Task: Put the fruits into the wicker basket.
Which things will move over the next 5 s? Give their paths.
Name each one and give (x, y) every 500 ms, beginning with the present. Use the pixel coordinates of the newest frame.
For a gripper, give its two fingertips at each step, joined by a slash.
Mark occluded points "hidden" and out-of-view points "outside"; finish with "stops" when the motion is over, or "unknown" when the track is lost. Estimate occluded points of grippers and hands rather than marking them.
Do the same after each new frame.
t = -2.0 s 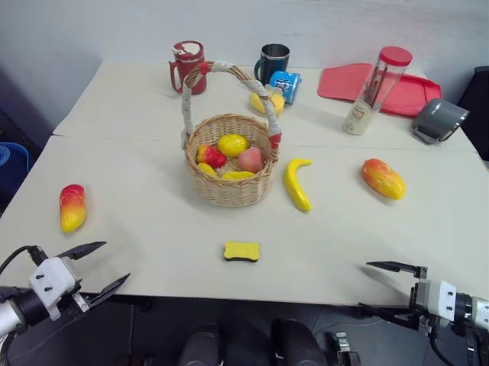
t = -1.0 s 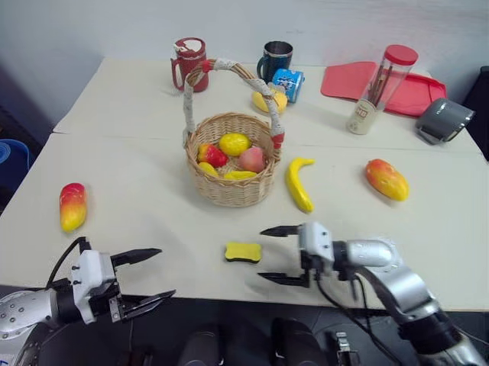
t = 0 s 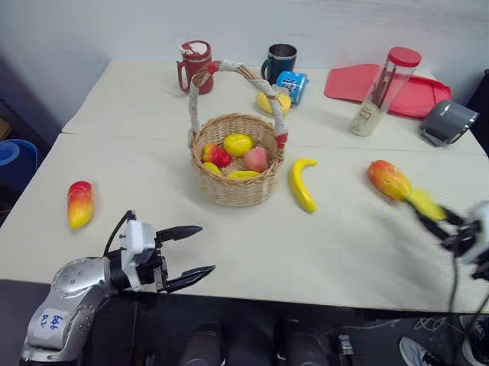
yellow and black sponge: (425, 206) (445, 211) (439, 211) (444, 218) (433, 212) (438, 214) (443, 216) (439, 214) (437, 212) (431, 207) (433, 208)
red and yellow mango: (80, 204) (62, 216) (61, 215) (67, 210) (53, 217) (108, 188) (181, 149) (199, 157) stops
yellow banana: (300, 184) (287, 181) (287, 182) (291, 183) (282, 182) (286, 182) (290, 182) (287, 182) (285, 181) (268, 175) (240, 163)
orange and yellow mango: (390, 180) (374, 173) (374, 174) (379, 178) (368, 173) (373, 175) (377, 175) (374, 174) (371, 173) (366, 170) (368, 170)
wicker basket: (237, 153) (220, 153) (221, 153) (227, 153) (215, 154) (220, 153) (225, 152) (221, 152) (219, 152) (213, 152) (215, 152)
left gripper: (203, 228)/(215, 266) (174, 221)/(192, 253) (118, 228)/(147, 249) outside (75, 215)/(64, 227) (118, 191)/(120, 206) (171, 153)/(191, 173) (160, 158)/(178, 187) (140, 194)/(155, 231) (140, 200)/(155, 239) (136, 198)/(154, 236)
right gripper: (422, 197)/(406, 200) (435, 198)/(415, 207) (386, 188)/(362, 218) (290, 214)/(280, 262) (280, 215)/(272, 261) (305, 203)/(287, 242) (339, 191)/(310, 222) (366, 204)/(332, 232) (379, 219)/(348, 240) (318, 189)/(296, 210) (279, 175)/(260, 193)

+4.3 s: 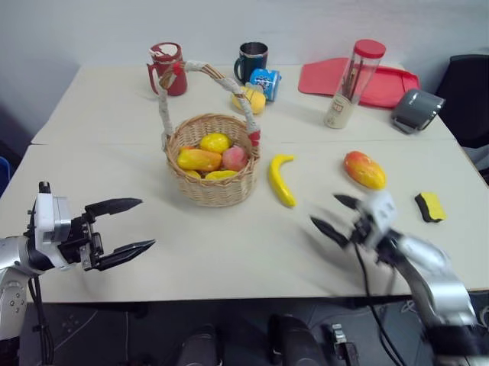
yellow banana: (279, 180) (251, 168) (224, 155) (205, 151) (217, 162) (214, 163) (213, 163) (214, 163) stops
orange and yellow mango: (364, 170) (367, 170) (370, 171) (371, 171) (372, 172) (368, 170) (366, 169) (357, 169) (299, 182) (229, 178) (205, 147)
left gripper: (142, 201)/(155, 241) (137, 199)/(154, 237) (133, 197)/(153, 233) (129, 196)/(153, 230) (137, 193)/(159, 227) (151, 187)/(169, 224) (157, 189)/(173, 226) (154, 194)/(173, 231) (143, 196)/(165, 229) (135, 190)/(161, 222) (141, 181)/(168, 214)
right gripper: (333, 195)/(310, 217) (294, 180)/(274, 200) (255, 166)/(239, 183) (223, 152)/(209, 173) (310, 175)/(290, 205) (407, 194)/(376, 217) (402, 180)/(374, 196) (360, 164)/(342, 182) (304, 173)/(293, 201) (234, 168)/(225, 199) (207, 136)/(192, 163)

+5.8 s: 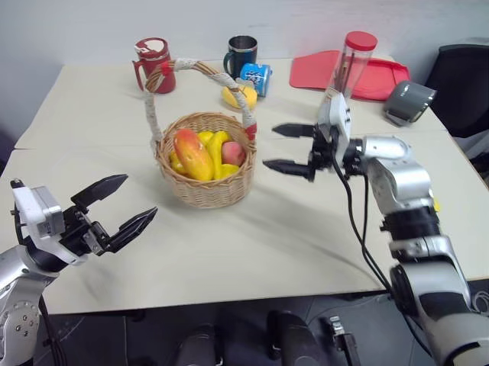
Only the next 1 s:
yellow and black sponge: (425, 199) (427, 201) (436, 207)
red and yellow mango: (192, 162) (194, 165) (244, 147)
yellow banana: (216, 156) (218, 159) (268, 146)
orange and yellow mango: (193, 155) (193, 157) (245, 140)
wicker basket: (205, 153) (206, 155) (262, 142)
left gripper: (128, 176)/(157, 207) (127, 173)/(157, 204) (143, 165)/(170, 198)
right gripper: (272, 129)/(263, 162) (230, 133)/(227, 149) (294, 128)/(291, 136)

